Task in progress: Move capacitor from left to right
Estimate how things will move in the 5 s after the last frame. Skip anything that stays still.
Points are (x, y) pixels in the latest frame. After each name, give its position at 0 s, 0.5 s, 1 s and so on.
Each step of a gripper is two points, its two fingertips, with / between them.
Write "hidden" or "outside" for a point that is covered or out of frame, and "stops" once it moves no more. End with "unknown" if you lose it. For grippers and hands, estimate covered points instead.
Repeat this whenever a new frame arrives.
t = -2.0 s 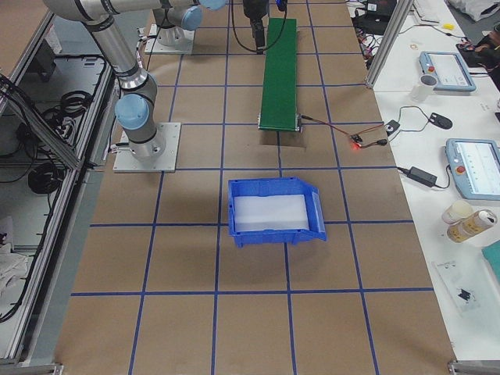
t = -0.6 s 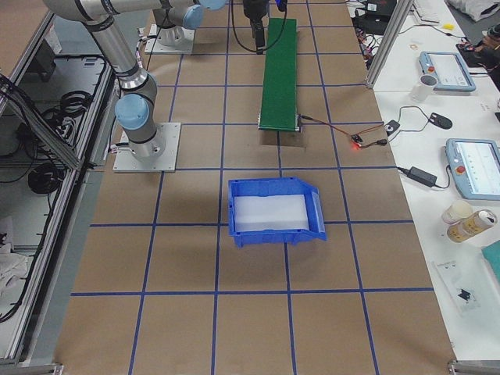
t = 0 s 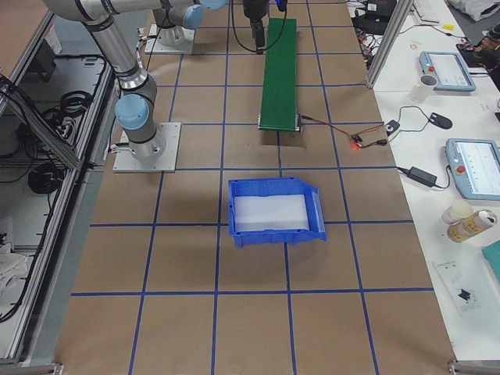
robot's left gripper: outside outside outside outside outside outside outside outside/(286, 4) (291, 10)/(290, 14) (285, 20)/(285, 24) (284, 25)/(284, 28)

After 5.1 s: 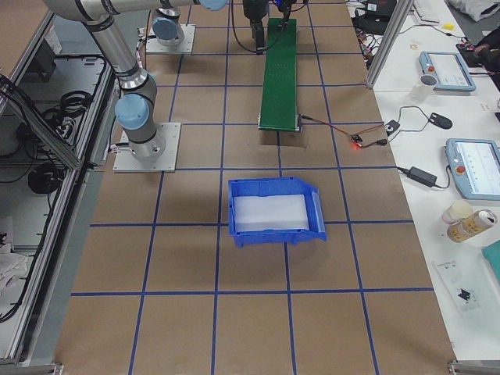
small dark cylindrical capacitor: (284, 25) (285, 28) (285, 31) (285, 34) (285, 39) (285, 45) hidden hidden hidden hidden hidden
robot's left gripper: (284, 25)/(284, 28) (287, 24)/(287, 27) (280, 7)/(280, 17) outside outside outside stops
robot's right gripper: (256, 40)/(260, 55) (256, 40)/(260, 55) (256, 40)/(260, 55) (256, 40)/(260, 55) (258, 41)/(261, 56) (268, 57)/(271, 72) (274, 73)/(277, 90) (274, 82)/(278, 100) (275, 89)/(278, 107) stops

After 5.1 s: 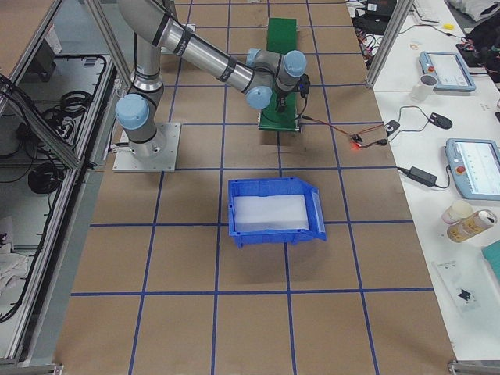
small dark cylindrical capacitor: hidden hidden hidden hidden hidden (283, 103) (292, 109) (291, 153) (290, 196) (280, 211) (275, 218)
robot's right gripper: (277, 90)/(277, 109) (278, 90)/(278, 108) (279, 88)/(279, 107) (279, 81)/(279, 100) (279, 91)/(279, 106) (279, 100)/(280, 106) (290, 103)/(292, 109) (292, 139)/(297, 145) (284, 191)/(291, 197) (274, 211)/(281, 217) (273, 175)/(292, 189)

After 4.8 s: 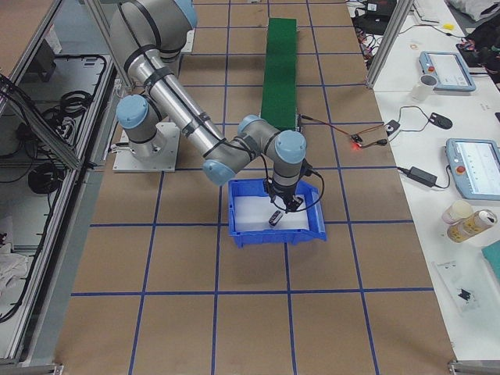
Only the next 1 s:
robot's right gripper: (274, 201)/(287, 211) (273, 131)/(290, 148) (267, 71)/(275, 88)

